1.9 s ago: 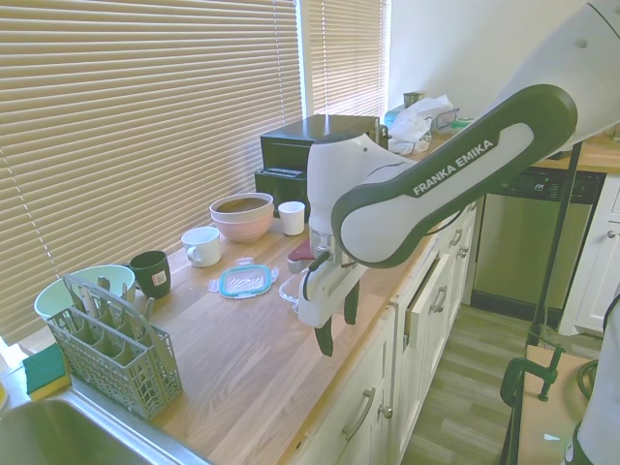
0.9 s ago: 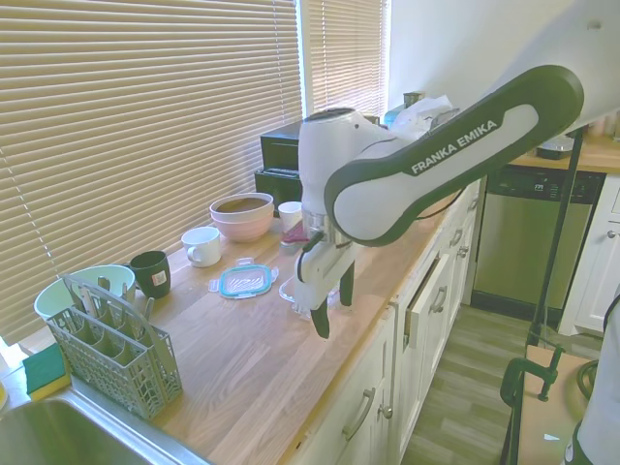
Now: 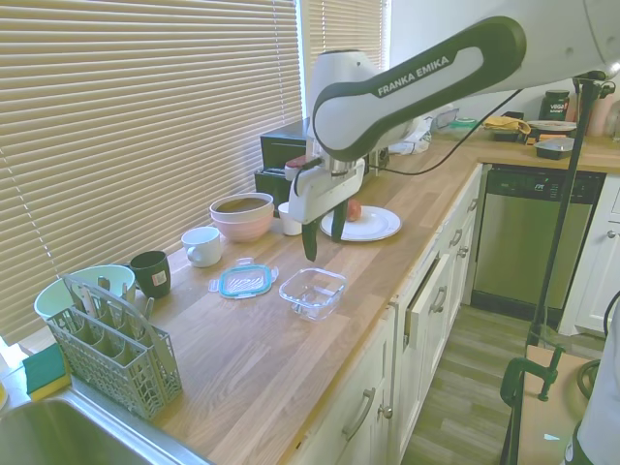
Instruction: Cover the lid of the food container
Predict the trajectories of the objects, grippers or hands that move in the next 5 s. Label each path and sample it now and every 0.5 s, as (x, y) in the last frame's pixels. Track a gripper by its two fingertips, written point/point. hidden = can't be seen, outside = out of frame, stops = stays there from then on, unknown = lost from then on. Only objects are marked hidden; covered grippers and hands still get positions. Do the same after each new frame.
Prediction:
gripper: (334, 240)/(312, 256) (312, 223)/(287, 234) (293, 226)/(266, 233) (290, 242)/(261, 246) (296, 249)/(266, 252) (291, 262)/(261, 264) (289, 269)/(260, 270) (288, 275)/(258, 275) (286, 274)/(256, 273) (275, 275)/(246, 273) (273, 276)/(244, 274)

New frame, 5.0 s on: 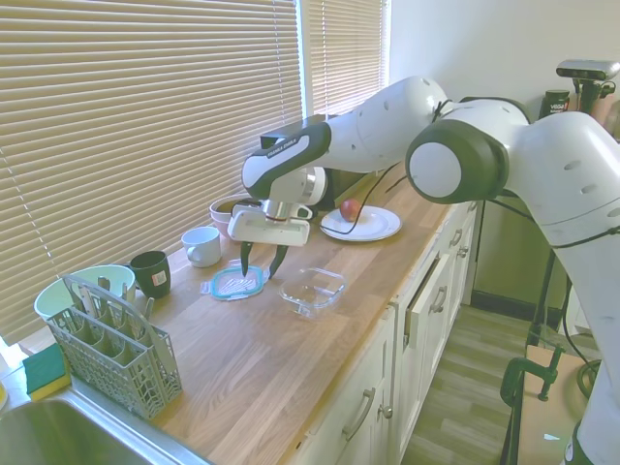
clear lid with teal rim: (236, 282) (228, 284) (227, 284) (231, 283) (239, 271) (254, 257) (271, 242) (292, 230) (325, 231) (333, 237) (328, 239)
gripper: (273, 276)/(244, 274) (264, 277)/(250, 276) (257, 277)/(255, 277) (258, 273)/(258, 273) (265, 255)/(265, 255) (273, 234)/(273, 234) (285, 213)/(285, 213) (298, 200)/(298, 200) (330, 204)/(330, 204) (339, 209)/(339, 209) (332, 210)/(332, 210)

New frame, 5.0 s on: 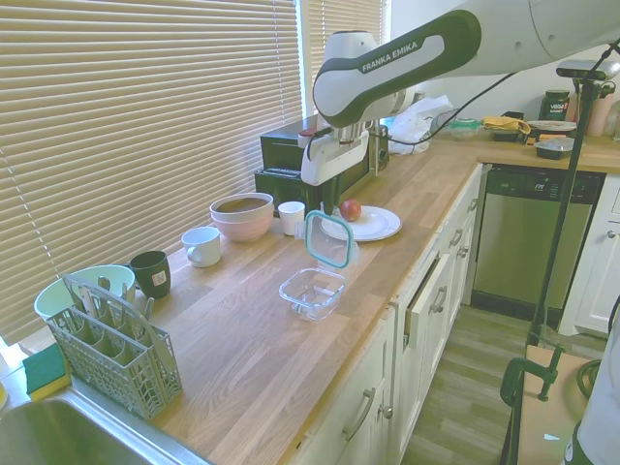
clear lid with teal rim: (328, 239) (323, 244) (319, 254) (318, 270) (315, 273) (313, 278) stops
gripper: (332, 210)/(332, 210) (321, 217)/(321, 217) (310, 235)/(310, 235) (304, 261)/(304, 261) (298, 269)/(298, 269) (293, 283)/(293, 283) (294, 289)/(294, 289) (292, 291)/(292, 291) (293, 289)/(293, 289) (292, 274)/(285, 285) (343, 265)/(328, 282)

